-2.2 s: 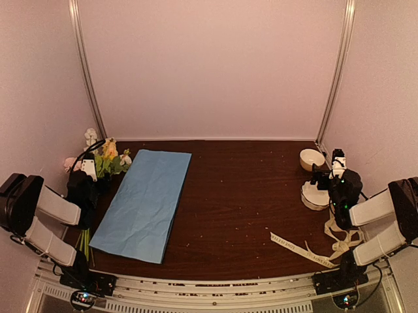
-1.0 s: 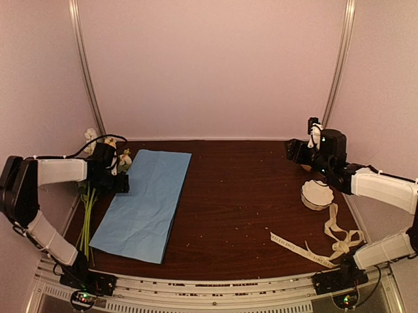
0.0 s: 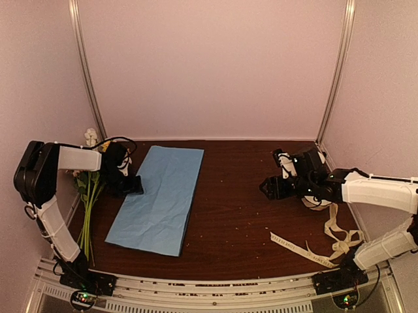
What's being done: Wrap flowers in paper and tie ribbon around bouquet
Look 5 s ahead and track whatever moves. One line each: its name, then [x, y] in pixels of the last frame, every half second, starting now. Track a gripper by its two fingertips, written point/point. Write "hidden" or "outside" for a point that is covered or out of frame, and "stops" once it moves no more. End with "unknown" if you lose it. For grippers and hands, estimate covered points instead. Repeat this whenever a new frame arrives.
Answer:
blue wrapping paper: [159, 200] [205, 194] [212, 193] [211, 193] [208, 193] [206, 193] [212, 193] [219, 189] [227, 174] [224, 175] [209, 195]
robot's left gripper: [127, 201]/[144, 197] [164, 203]/[181, 204] [166, 202]/[182, 204] [169, 200]/[184, 204] [169, 200]/[184, 204] [169, 200]/[184, 204] [164, 185]/[180, 198] [188, 186]/[204, 214] [202, 181]/[202, 181] [182, 162]/[183, 162] [153, 197]/[153, 197]
robot's right gripper: [260, 188]/[276, 184] [249, 213]/[261, 213] [237, 189]/[249, 188] [239, 198]/[250, 197] [234, 197]/[241, 197] [228, 193]/[233, 194] [226, 183]/[226, 183] [216, 153]/[216, 153] [237, 134]/[237, 134] [250, 118]/[262, 118] [243, 177]/[254, 174]

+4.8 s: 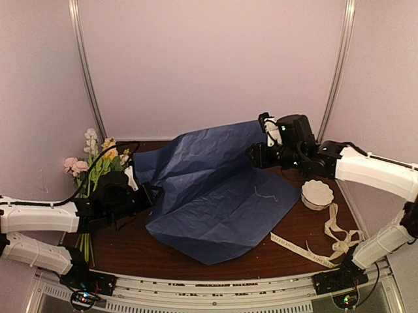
blue wrapping paper: [214, 190] [199, 206] [207, 208] [215, 208] [221, 206] [219, 205] stops
thin loose thread: [265, 196] [260, 202] [266, 197] [272, 192] [278, 190] [279, 191] [279, 191] [278, 192] [296, 183] [318, 178] [326, 177]
robot's left gripper: [161, 189]/[161, 189] [141, 211]/[142, 210] [135, 218]/[136, 217] [161, 219]/[162, 214] [158, 207]/[166, 189] [132, 213]/[152, 198] [94, 200]/[117, 189] [76, 215]/[97, 204] [74, 217]/[95, 207] [77, 215]/[90, 208] [74, 206]/[86, 200]
robot's right gripper: [246, 152]/[260, 150] [245, 196]/[253, 192] [274, 189]/[282, 184] [249, 193]/[258, 188] [265, 189]/[275, 185] [265, 193]/[270, 190] [263, 186]/[270, 183] [266, 189]/[266, 189] [305, 162]/[305, 162] [321, 153]/[328, 153] [314, 154]/[335, 152]

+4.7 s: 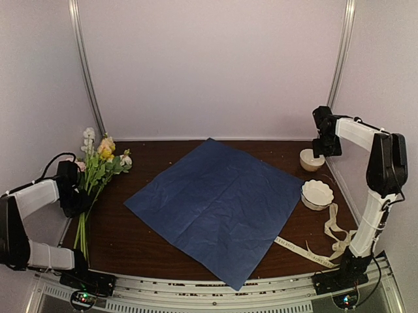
white flower stem: [86, 181] [88, 182] [90, 182] [90, 182] [90, 182] [87, 176] [71, 140] [116, 121] [164, 102] [211, 139] [221, 186]
robot's left gripper: [80, 211]/[86, 208] [76, 198]/[86, 194] [86, 190]/[93, 188] [85, 186]/[90, 185] [85, 187]/[92, 187] [89, 187]/[90, 187] [74, 149]/[75, 149] [98, 104]/[99, 104] [171, 112]/[172, 112] [120, 135]/[136, 131] [93, 181]/[108, 177]
robot's right gripper: [319, 155]/[334, 154] [311, 153]/[331, 151] [304, 150]/[324, 149] [303, 151]/[323, 150] [303, 152]/[323, 150] [302, 153]/[322, 151] [291, 153]/[310, 150] [181, 148]/[191, 138] [157, 146]/[158, 146] [212, 160]/[212, 160] [224, 186]/[234, 187]

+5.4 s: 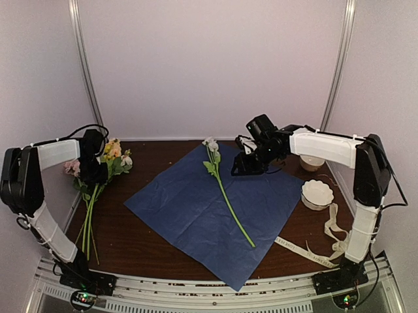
peach flower stem: [97, 189] [97, 186] [109, 147] [143, 114] [182, 98] [179, 98] [185, 106] [216, 142] [220, 181] [216, 181] [216, 181]
yellow flower stem: [95, 189] [95, 189] [95, 189] [95, 189] [95, 189] [95, 189] [95, 189] [95, 189] [95, 189] [95, 189] [96, 168]
robot's left gripper: [95, 183]/[103, 182] [96, 183]/[96, 183] [90, 148]/[91, 148] [163, 111]/[163, 111] [181, 108]/[182, 108] [177, 103]/[177, 103] [175, 105]/[179, 105] [100, 172]/[115, 171] [92, 182]/[100, 182] [96, 190]/[99, 190] [87, 161]/[88, 161]
robot's right gripper: [233, 174]/[242, 174] [236, 181]/[246, 180] [236, 178]/[246, 176] [172, 163]/[180, 157] [179, 151]/[183, 150] [185, 134]/[197, 130] [183, 139]/[184, 139] [226, 176]/[227, 176] [232, 185]/[240, 183] [233, 181]/[241, 179] [234, 178]/[242, 175]

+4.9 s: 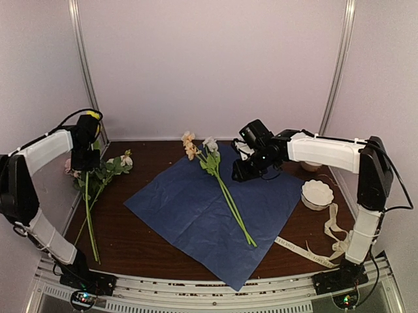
yellow flower stem: [91, 177] [132, 111] [181, 103] [192, 134] [202, 165] [208, 185] stops
pink rose stem: [84, 198] [84, 198] [84, 198] [84, 198] [84, 198] [84, 198] [81, 188] [118, 140] [169, 121] [202, 149] [224, 172]
robot's left gripper: [88, 168]/[89, 168] [137, 103]/[138, 103] [187, 98]/[188, 98] [142, 106]/[160, 100] [80, 178]/[99, 169] [77, 199]/[91, 192] [79, 188]/[80, 187] [114, 127]/[115, 126] [190, 101]/[191, 102] [136, 109]/[158, 107] [95, 180]/[111, 179]
robot's right gripper: [234, 178]/[242, 175] [197, 155]/[207, 151] [177, 136]/[183, 134] [208, 138]/[208, 138] [225, 183]/[233, 180] [225, 175]/[236, 172] [227, 176]/[238, 172] [202, 160]/[212, 156] [179, 141]/[181, 141] [207, 151]/[208, 151] [226, 185]/[237, 182]

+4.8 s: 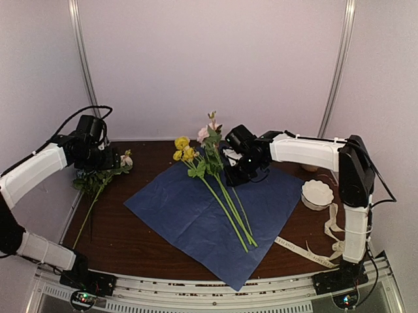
pink rose stem: [225, 168] [223, 179] stops
cream rose with leafy stem: [104, 187] [104, 187] [103, 187] [99, 187] [100, 160] [112, 162] [133, 187] [142, 200] [142, 200] [158, 166] [174, 130]
blue flower bunch: [91, 184] [91, 184] [91, 183] [90, 182] [99, 177] [105, 182] [117, 190] [124, 193] stops
robot's left gripper: [98, 164]/[119, 161] [96, 189]/[111, 191] [95, 190]/[101, 191] [96, 185]/[98, 185] [101, 143]/[102, 143] [98, 151]/[100, 151] [117, 176]/[132, 181] [129, 199]/[139, 203] [127, 212]/[136, 217] [132, 190]/[133, 190] [172, 121]/[172, 121]
robot's right gripper: [227, 184]/[231, 183] [227, 185]/[239, 180] [228, 180]/[240, 175] [229, 177]/[241, 171] [225, 167]/[239, 162] [222, 168]/[236, 163] [220, 169]/[234, 164] [220, 171]/[234, 165] [221, 172]/[234, 167] [221, 173]/[234, 167] [188, 163]/[195, 157]

